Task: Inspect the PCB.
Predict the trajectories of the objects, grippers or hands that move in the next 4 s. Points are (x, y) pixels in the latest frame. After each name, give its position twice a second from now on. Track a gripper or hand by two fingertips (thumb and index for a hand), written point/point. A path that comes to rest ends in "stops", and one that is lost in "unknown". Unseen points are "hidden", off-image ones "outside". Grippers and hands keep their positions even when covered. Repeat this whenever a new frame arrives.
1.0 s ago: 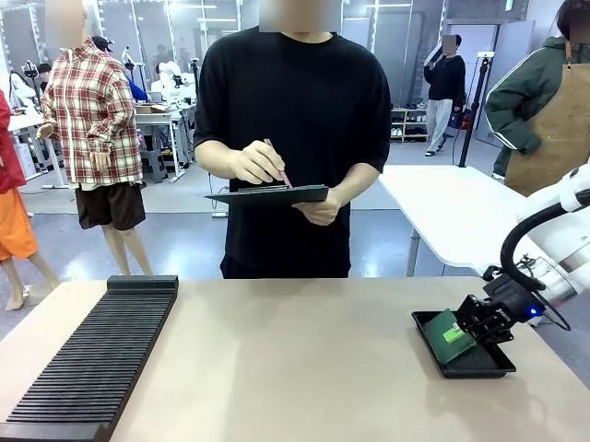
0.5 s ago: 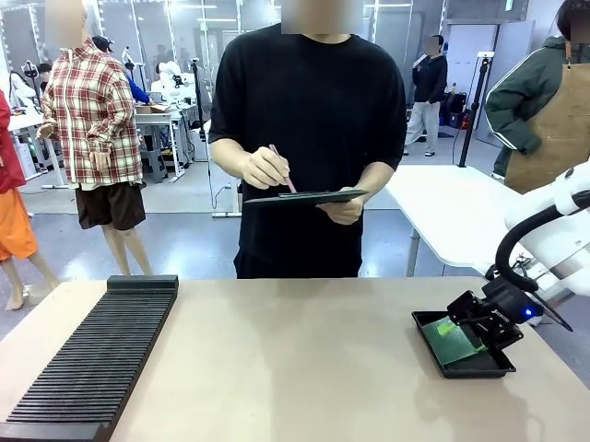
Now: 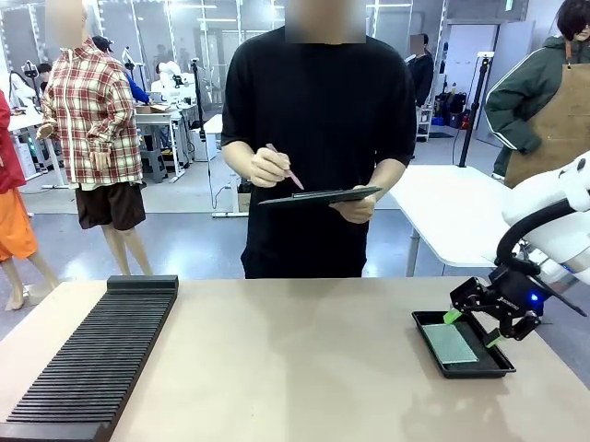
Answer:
black clipboard: (319, 197) (303, 198) (283, 193) (282, 192) (294, 189) (308, 189) (314, 199) (321, 206) (301, 206)
pink pen: (285, 167) (249, 166) (245, 169) (251, 169) (270, 162) (290, 168) (305, 184) (318, 198) (300, 200)
hand on the left: (286, 163)/(289, 172) (249, 161)/(253, 168) (245, 165)/(250, 171) (252, 166)/(255, 172) (272, 160)/(277, 171) (296, 164)/(303, 177) (308, 181)/(314, 190) (289, 196)/(287, 205) (260, 192)/(258, 208)
hand on the right: (355, 188)/(331, 205) (322, 190)/(308, 201) (307, 187)/(289, 198) (311, 187)/(293, 199) (329, 186)/(306, 200) (341, 187)/(319, 201) (345, 193)/(328, 205) (349, 199)/(334, 211) (332, 202)/(318, 213)
robot's right gripper: (483, 344)/(446, 322) (485, 346)/(448, 324) (485, 346)/(448, 324) (485, 346)/(448, 324) (509, 319)/(475, 288) outside outside stops

